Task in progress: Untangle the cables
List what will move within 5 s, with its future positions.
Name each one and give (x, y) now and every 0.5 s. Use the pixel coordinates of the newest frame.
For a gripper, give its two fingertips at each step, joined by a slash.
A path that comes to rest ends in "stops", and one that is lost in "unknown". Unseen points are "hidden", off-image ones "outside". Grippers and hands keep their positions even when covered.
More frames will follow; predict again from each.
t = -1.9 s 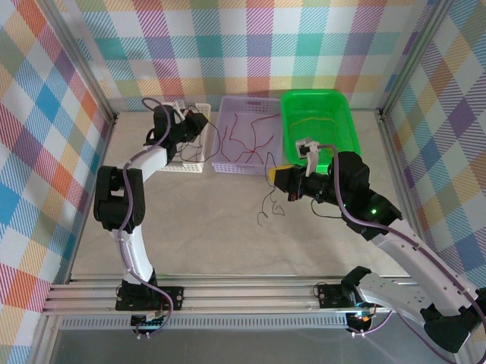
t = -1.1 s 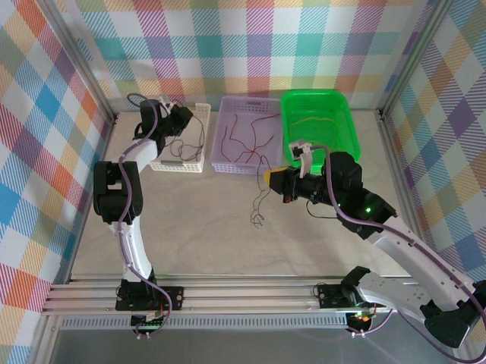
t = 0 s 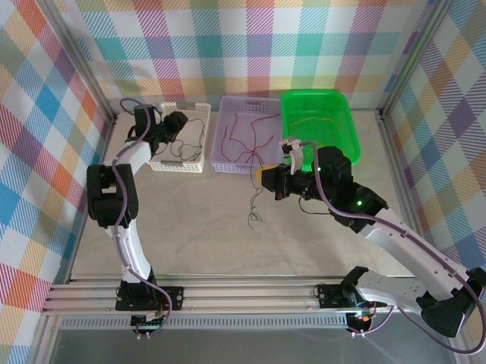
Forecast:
black cable: (256, 193) (242, 190) (242, 198) (242, 203) (241, 203) (226, 189) (211, 165) (194, 149) (176, 135) (166, 130) (170, 137)
robot's left gripper: (180, 127)/(186, 119) (217, 126)/(219, 118) (235, 149)/(234, 147) (239, 177)/(241, 177) (240, 182)/(240, 182) (232, 171)/(232, 171) (207, 134)/(207, 134) (182, 108)/(182, 108) (164, 96)/(164, 96) (158, 91)/(158, 91) (164, 95)/(164, 95)
robot's right gripper: (257, 173)/(257, 173) (246, 170)/(247, 169) (243, 177)/(243, 177) (241, 182)/(241, 182) (241, 182)/(241, 182) (253, 179)/(258, 176) (274, 175)/(295, 172) (295, 180)/(319, 185) (307, 185)/(331, 194) (306, 185)/(330, 193) (298, 185)/(321, 191)

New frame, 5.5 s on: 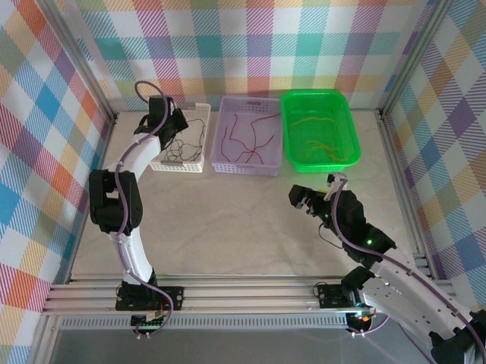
black cable: (173, 144) (178, 148) (184, 151) (186, 149) stops
robot's left gripper: (177, 120)/(178, 120) (183, 134)/(183, 134) (185, 143)/(185, 143) (183, 143)/(187, 140) (173, 134)/(188, 125) (159, 132)/(183, 118) (153, 156)/(180, 143) (149, 174)/(175, 160) (150, 176)/(178, 166) (149, 180)/(177, 171) (140, 188)/(169, 182)
robot's right gripper: (294, 186)/(317, 191) (294, 188)/(317, 192) (294, 189)/(317, 194) (294, 190)/(316, 195) (295, 192)/(318, 197) (312, 170)/(339, 176) (333, 166)/(363, 171) (339, 166)/(368, 172) (331, 175)/(357, 178) (325, 174)/(350, 176) (325, 173)/(351, 175)

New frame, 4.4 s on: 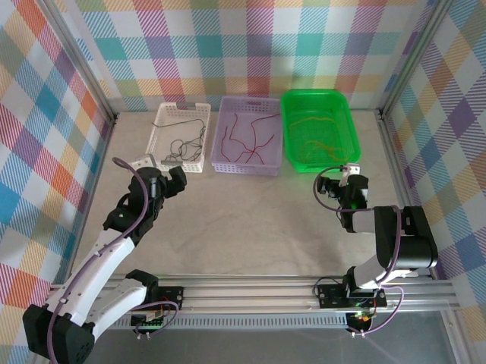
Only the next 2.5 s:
robot's left gripper: (148, 180)/(176, 170) (143, 188)/(172, 181) (135, 190)/(162, 183) (145, 188)/(170, 182) (149, 184)/(174, 180) (149, 184)/(174, 180)

